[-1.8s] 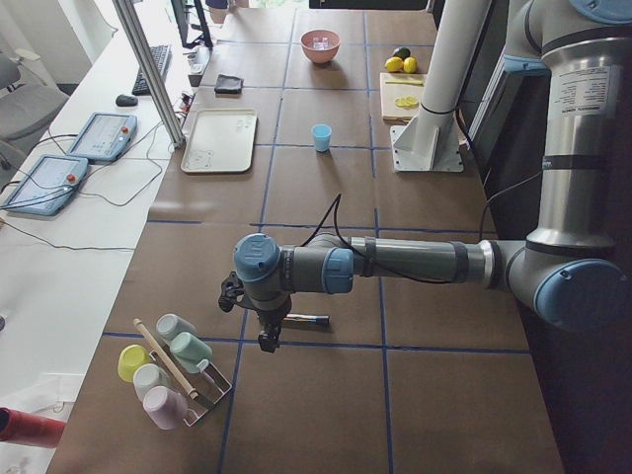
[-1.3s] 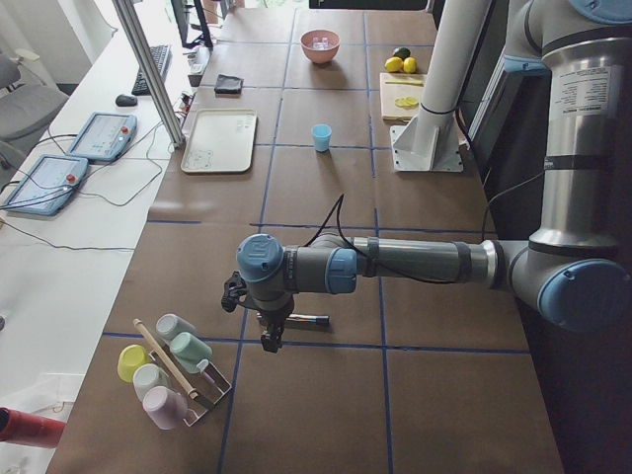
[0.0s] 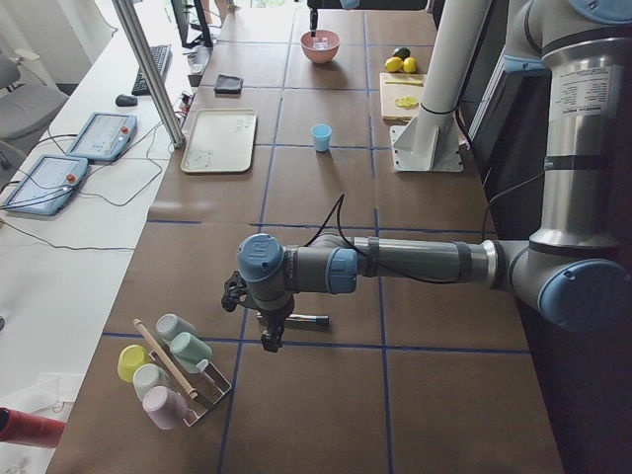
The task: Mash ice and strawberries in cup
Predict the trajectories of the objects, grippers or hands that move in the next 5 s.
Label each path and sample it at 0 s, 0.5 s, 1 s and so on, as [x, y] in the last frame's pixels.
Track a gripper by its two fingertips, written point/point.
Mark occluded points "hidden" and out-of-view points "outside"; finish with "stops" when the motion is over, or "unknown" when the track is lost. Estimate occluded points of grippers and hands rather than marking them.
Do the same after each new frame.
clear ice cube: [322, 46] [322, 46] [322, 46] [322, 46] [322, 46] [322, 46] [322, 46] [319, 44] [316, 42] [314, 39] [303, 49]
robot's right gripper: [312, 37]/[311, 30] [316, 44]/[315, 37] [322, 47]/[321, 40] [323, 49]/[322, 43] [323, 50]/[322, 44] [323, 50]/[322, 44] [322, 49]/[321, 44] [322, 49]/[321, 45] [321, 47]/[321, 45] [315, 40]/[314, 37] [296, 46]/[296, 43]

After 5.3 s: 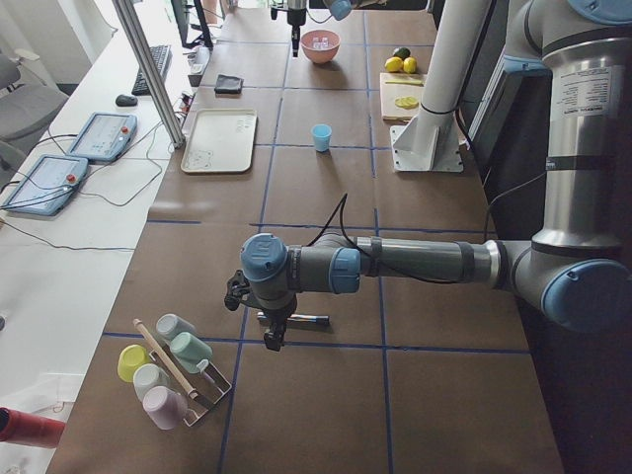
clear ice cube: [295, 56] [305, 86] [314, 110] [318, 124] hidden hidden hidden hidden hidden hidden hidden
robot's right gripper: [295, 59]/[295, 56] [305, 88]/[306, 85] [314, 115]/[315, 112] [321, 128]/[322, 124] [319, 128]/[321, 122] [318, 129]/[322, 114] [310, 109]/[311, 96] [300, 69]/[300, 58] [312, 41]/[309, 31] [323, 37]/[320, 27] [325, 40]/[324, 29]

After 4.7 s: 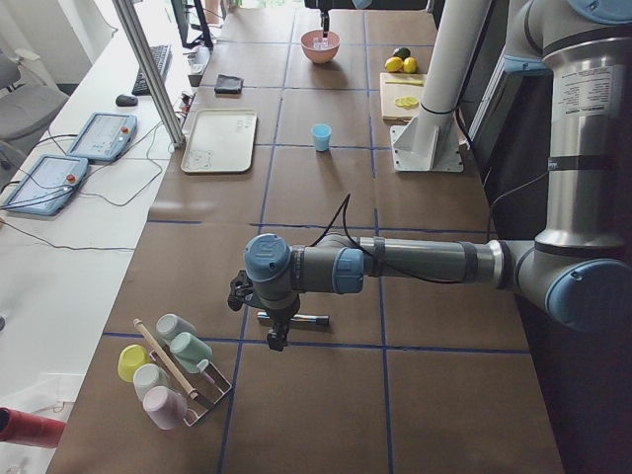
clear ice cube: [327, 45] [327, 45] [327, 45] [327, 45] [327, 45] [326, 43] [326, 41] [323, 44] [314, 57] [305, 70] [308, 95]
robot's right gripper: [325, 37]/[322, 27] [327, 43]/[324, 32] [327, 45]/[325, 34] [327, 45]/[325, 34] [327, 45]/[326, 35] [327, 45]/[326, 37] [327, 43]/[326, 40] [323, 36]/[323, 33] [310, 40]/[310, 37] [303, 68]/[303, 65] [308, 94]/[309, 91]

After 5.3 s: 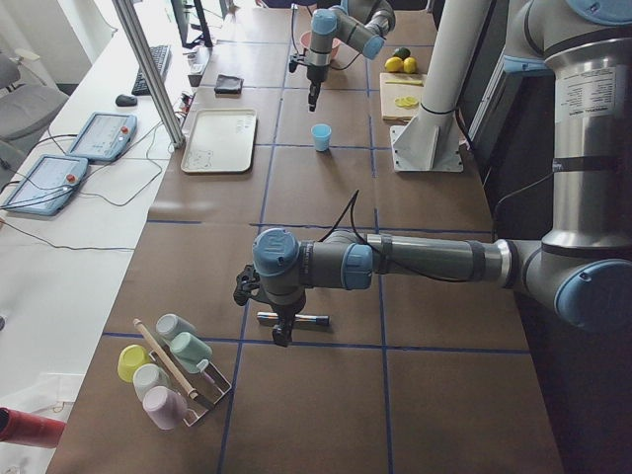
clear ice cube: [312, 112] [317, 119] [321, 123] hidden hidden hidden hidden hidden hidden hidden hidden
robot's right gripper: [312, 110]/[313, 107] [318, 122]/[319, 119] [321, 124]/[322, 121] [320, 126]/[323, 115] [316, 122]/[319, 110] [305, 94]/[305, 82] [305, 57]/[303, 45] [318, 44]/[315, 33] stops

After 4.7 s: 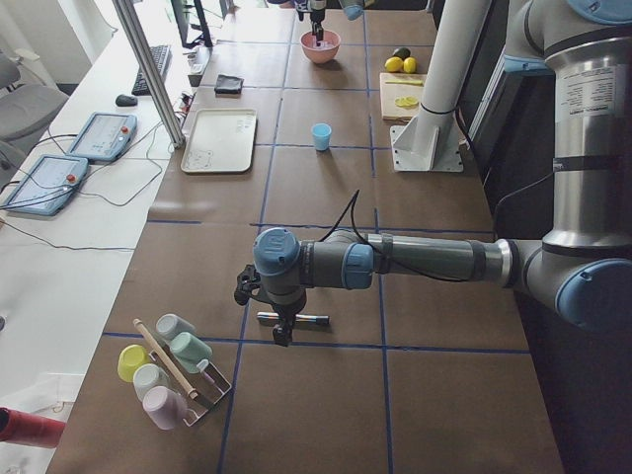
clear ice cube: [318, 45] [318, 43] [316, 39] [309, 43] [301, 53] [305, 82] [308, 111] hidden hidden hidden hidden
robot's right gripper: [318, 46]/[314, 36] [318, 44]/[316, 40] [316, 40]/[315, 38] [308, 33]/[307, 31] [299, 55]/[299, 53] [301, 86]/[301, 84] [308, 114]/[309, 110] [314, 128]/[315, 124] [318, 125]/[319, 121] [320, 129]/[322, 120] [320, 128]/[324, 114]

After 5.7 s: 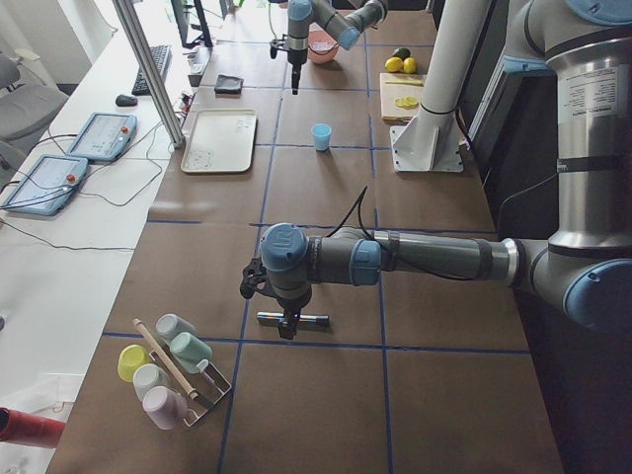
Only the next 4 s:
robot's left gripper: [293, 332]/[304, 298] [286, 326]/[298, 293] [286, 327]/[297, 293] [262, 306]/[276, 274] [256, 271]/[269, 242] [280, 268]/[288, 242] [296, 271]/[302, 247] [303, 275]/[308, 251] [308, 275]/[314, 252]
robot's right gripper: [294, 93]/[296, 80] [288, 47]/[285, 36] [304, 17]/[298, 8] [323, 3]/outside stops

